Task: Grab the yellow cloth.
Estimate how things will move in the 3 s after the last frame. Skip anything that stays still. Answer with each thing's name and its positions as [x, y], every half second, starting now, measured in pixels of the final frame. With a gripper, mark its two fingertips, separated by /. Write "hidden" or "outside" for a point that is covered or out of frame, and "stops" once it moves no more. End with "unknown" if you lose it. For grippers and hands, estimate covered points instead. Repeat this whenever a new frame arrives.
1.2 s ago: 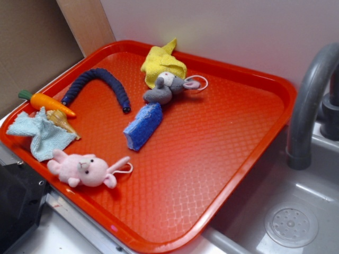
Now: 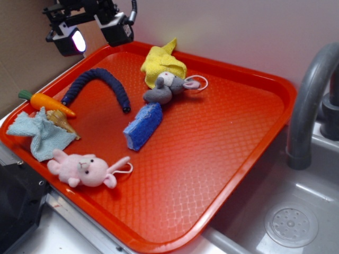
yellow cloth: [163, 65] [163, 65] [163, 65] [163, 66] [163, 68] [158, 70] [139, 61]
robot's right gripper: [88, 50]/[124, 42] [88, 50]/[124, 42] [119, 55]/[151, 47] [140, 68]/[169, 60] [150, 72]/[169, 67] [153, 73]/[163, 70] [137, 59]/[146, 58]

